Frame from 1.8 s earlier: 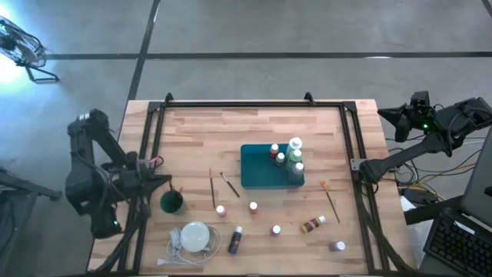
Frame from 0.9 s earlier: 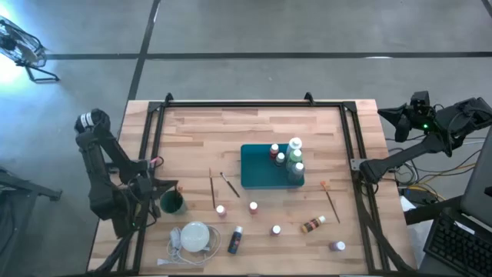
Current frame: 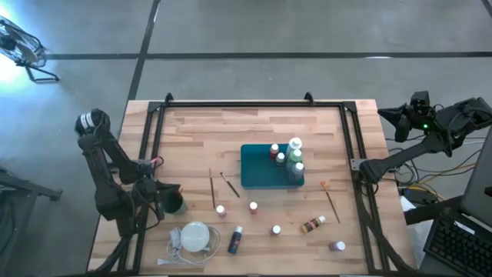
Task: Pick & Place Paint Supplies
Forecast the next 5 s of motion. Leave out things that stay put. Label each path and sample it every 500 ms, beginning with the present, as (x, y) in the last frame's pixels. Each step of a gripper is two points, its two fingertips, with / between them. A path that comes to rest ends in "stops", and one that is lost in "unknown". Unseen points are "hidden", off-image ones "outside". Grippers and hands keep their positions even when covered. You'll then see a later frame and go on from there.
robot's left gripper: (179, 186)/(179, 186) (179, 186)/(180, 189) (176, 179)/(178, 185) (185, 145)/(189, 149) (187, 126)/(192, 128) (189, 117)/(194, 119) (198, 117)/(202, 119) (202, 125)/(207, 125) (209, 133)/(213, 133) (203, 140)/(207, 140) (205, 149)/(209, 148)

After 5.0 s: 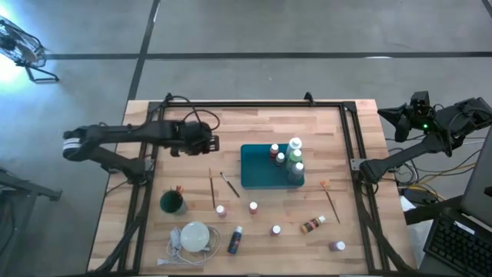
long thin paintbrush: (212, 189) (212, 189) (212, 189) (212, 189) (212, 189) (211, 189) (210, 189) (209, 185) (211, 162) (208, 143) (192, 151)
robot's left gripper: (205, 149)/(209, 148) (205, 158)/(213, 157) (205, 165)/(212, 164) (206, 168)/(213, 168) (207, 170)/(213, 170) (209, 170)/(212, 170) (210, 170)/(210, 170) (210, 170)/(210, 170) (216, 145)/(216, 145) (210, 115)/(210, 115) (193, 134)/(193, 134)

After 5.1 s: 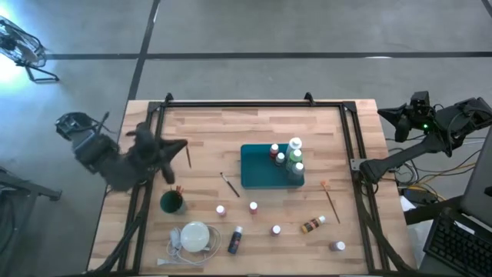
long thin paintbrush: (188, 153) (177, 162) (170, 165) (170, 172) (170, 178) (170, 185) (173, 189) (175, 193) (177, 197) stops
robot's left gripper: (189, 139)/(189, 139) (175, 155)/(175, 155) (169, 159)/(169, 159) (168, 166)/(168, 166) (166, 175)/(166, 175) (170, 179)/(170, 179) (172, 183)/(172, 183) (176, 187)/(176, 187) (176, 186)/(176, 188) (170, 175)/(171, 182) (182, 149)/(185, 155)

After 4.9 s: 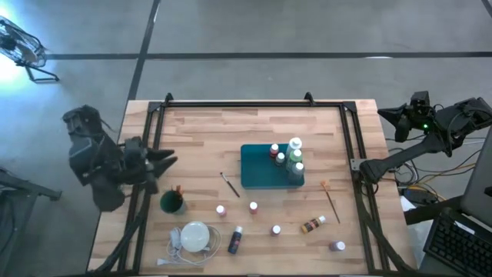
robot's left gripper: (175, 151)/(178, 157) (205, 142)/(210, 143) (219, 148)/(224, 145) (213, 151)/(220, 149) (214, 165)/(220, 162) (216, 166)/(224, 163) (217, 171)/(224, 168) (217, 173)/(224, 169) (218, 174)/(224, 171) (221, 174)/(222, 173) (223, 171)/(223, 171)

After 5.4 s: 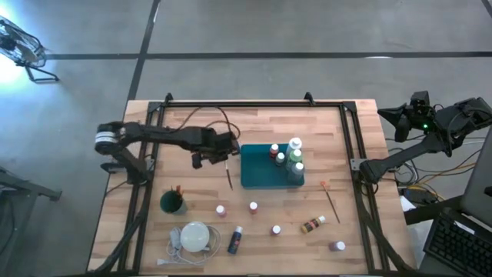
short black-handled paintbrush: (228, 174) (218, 154) (197, 162) (185, 171) (173, 180) (169, 185) (170, 189) (172, 193) (174, 197) (175, 199) (175, 201)
robot's left gripper: (224, 159)/(224, 159) (219, 135)/(219, 135) (199, 150)/(199, 150) (175, 161)/(175, 161) (165, 171)/(165, 171) (167, 179)/(167, 179) (172, 181)/(172, 181) (172, 191)/(172, 191) (172, 195)/(172, 195) (175, 197)/(175, 197) (174, 197)/(174, 200)

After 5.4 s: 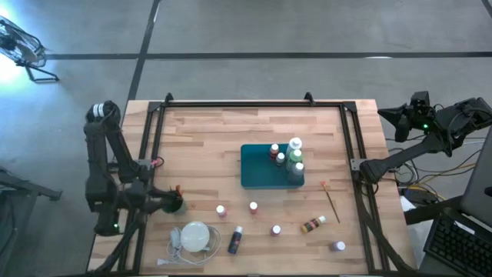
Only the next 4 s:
robot's left gripper: (173, 197)/(172, 203) (163, 180)/(163, 189) (167, 154)/(168, 163) (186, 162)/(186, 172) (206, 172)/(206, 186) (215, 185)/(216, 197) (220, 190)/(223, 201) (211, 193)/(218, 201) (215, 198)/(223, 206)

